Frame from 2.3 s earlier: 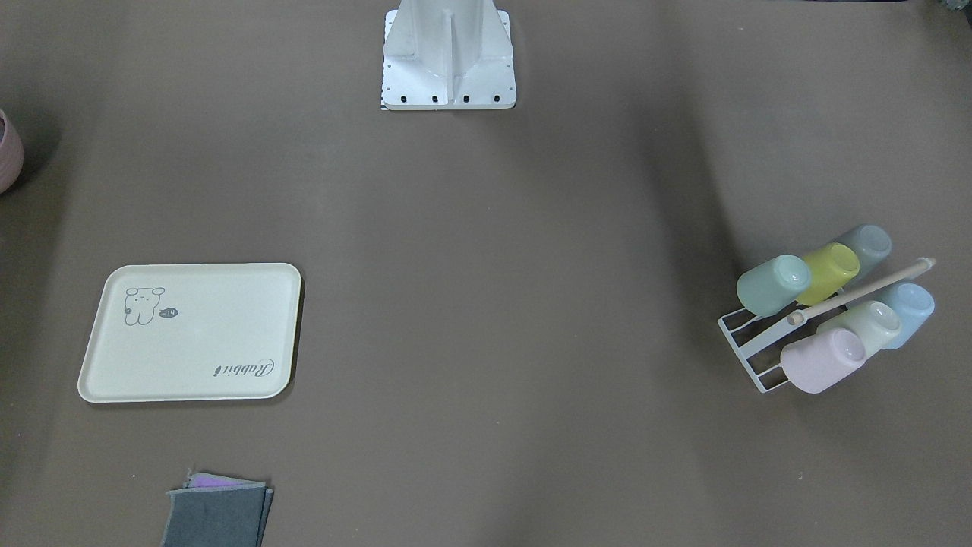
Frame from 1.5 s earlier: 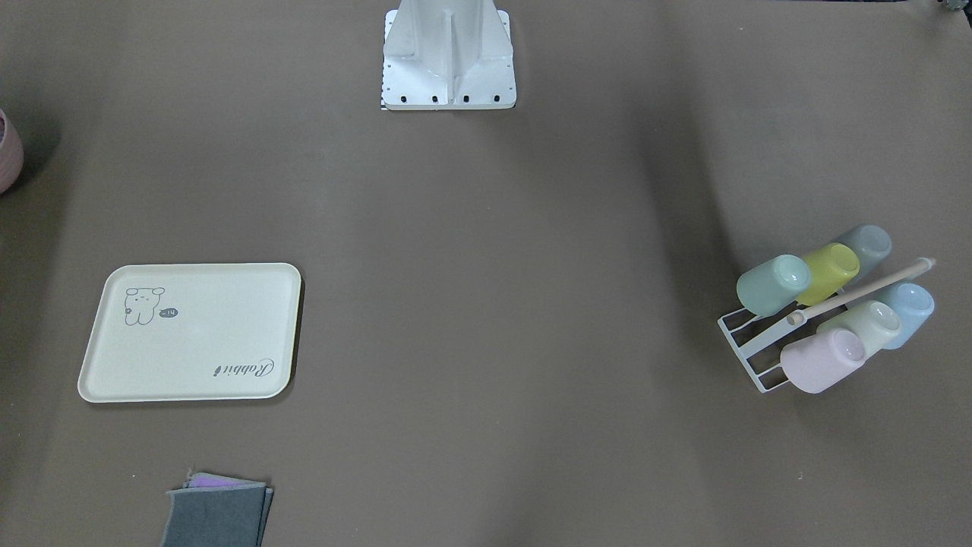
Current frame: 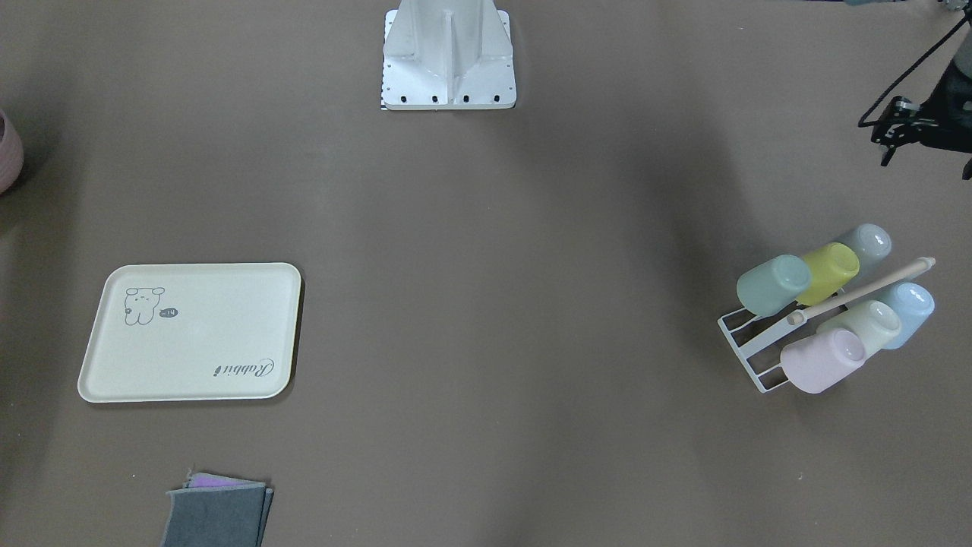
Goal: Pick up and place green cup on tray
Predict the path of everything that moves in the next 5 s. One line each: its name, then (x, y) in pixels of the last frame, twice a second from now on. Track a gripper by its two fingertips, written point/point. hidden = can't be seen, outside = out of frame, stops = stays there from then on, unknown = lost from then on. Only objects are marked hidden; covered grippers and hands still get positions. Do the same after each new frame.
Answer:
white rabbit tray: (191, 331) (191, 331) (191, 331) (191, 331) (191, 331) (191, 331) (191, 331) (191, 330) (189, 327) (206, 330) (227, 333)
robot's left gripper: (954, 181)/(880, 165) (907, 196)/(846, 174) (861, 218)/(822, 191) (805, 264)/(795, 225) (777, 284)/(785, 242) (778, 299)/(789, 255) (759, 311)/(776, 268) (763, 310)/(780, 266) (773, 308)/(791, 263) (762, 304)/(779, 259) (753, 279)/(770, 235)
robot's right gripper: outside outside (51, 279)/outside (90, 318)/(28, 328) (102, 325)/(42, 333) (114, 332)/(55, 339) (114, 335)/(72, 339) (108, 331)/(74, 334) (93, 332)/(89, 332) (73, 336)/(69, 336) (57, 335)/(54, 336)

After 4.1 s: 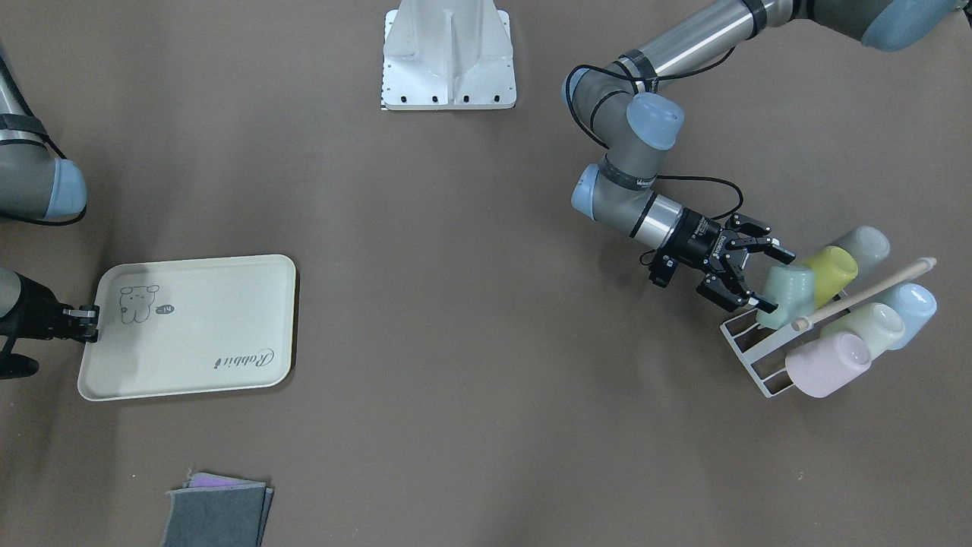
white rabbit tray: (188, 327) (209, 330) (230, 334) (287, 332) (401, 321) (424, 314) (438, 308) (453, 301) stops
robot's left gripper: (774, 307)/(791, 263) (759, 301)/(776, 256) (755, 275)/(771, 232) (765, 262)/(782, 224) (758, 271)/(781, 238) (767, 276)/(790, 246) (776, 288)/(796, 259) (767, 293)/(789, 265) (769, 296)/(792, 270) (785, 296)/(805, 272) (786, 298)/(806, 275)
robot's right gripper: (93, 332)/(89, 332) (68, 336)/(64, 336) (60, 336)/(57, 336) (181, 338)/(178, 339) (302, 322)/(299, 322) (346, 310)/(343, 311) (358, 303)/(355, 304) (360, 301)/(357, 301) (362, 298)/(359, 298) (367, 297)/(351, 298) (340, 312)/(291, 315)

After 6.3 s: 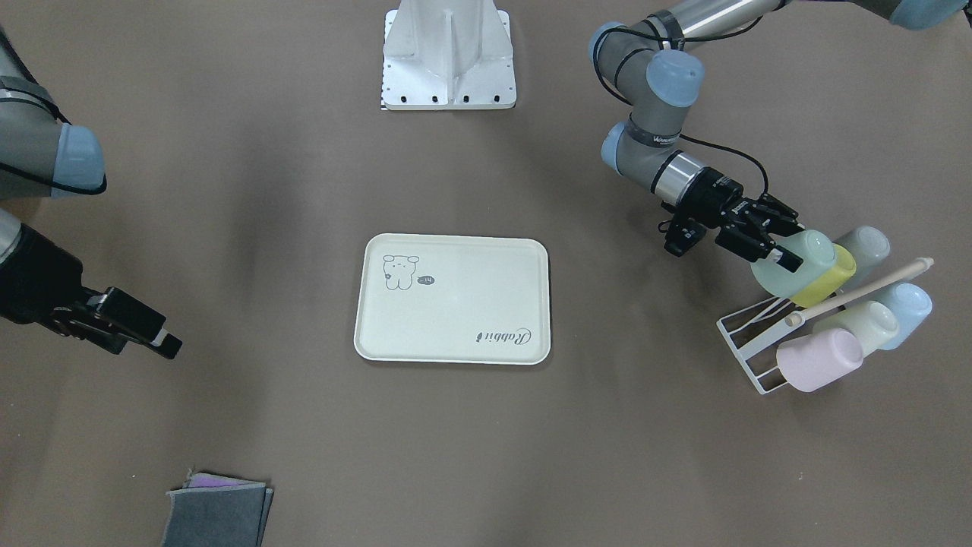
green cup: (794, 263) (804, 216) (716, 214) (628, 212) (551, 217) (515, 242) (478, 268) (466, 276) (457, 281) (450, 285) (447, 282)
robot's left gripper: (798, 268)/(815, 249) (826, 211)/(842, 193) (795, 167)/(782, 164) (678, 189)/(644, 193) (569, 222)/(529, 219) (496, 255)/(456, 247) (494, 277)/(453, 273) (487, 295)/(447, 293) (474, 297)/(435, 295) (469, 295)/(431, 293) (465, 290)/(427, 288)
robot's right gripper: (180, 351)/(129, 346) (113, 293)/(55, 296) outside outside outside outside outside outside outside outside outside

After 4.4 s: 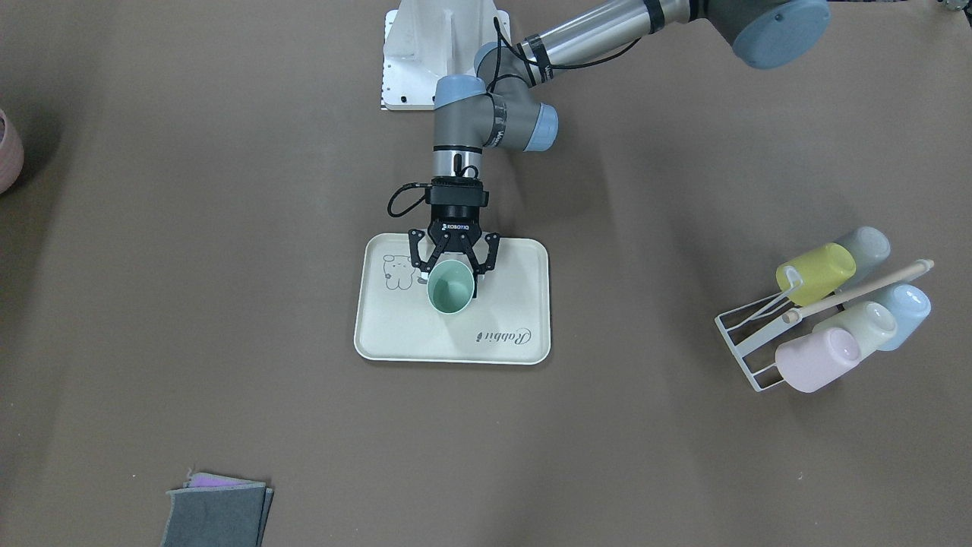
robot's left gripper: (470, 295)/(431, 294) (466, 291)/(428, 289) (473, 282)/(420, 279) (479, 256)/(427, 251) (507, 218)/(452, 206) (534, 195)/(476, 174) (600, 232)/(538, 211) (718, 257)/(649, 238) (913, 264)/(835, 245) outside/(952, 237) outside

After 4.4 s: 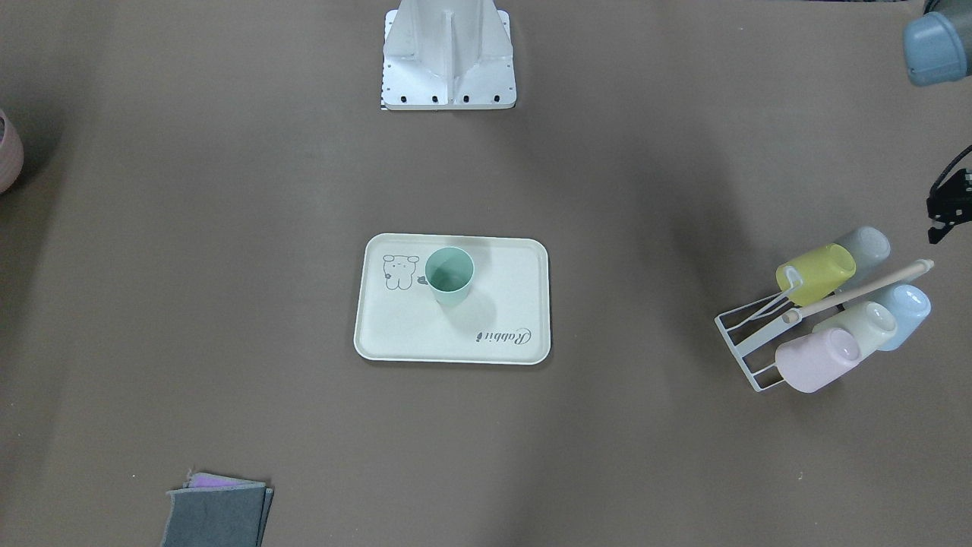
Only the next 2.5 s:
robot's left gripper: outside/(928, 242) outside outside outside outside outside

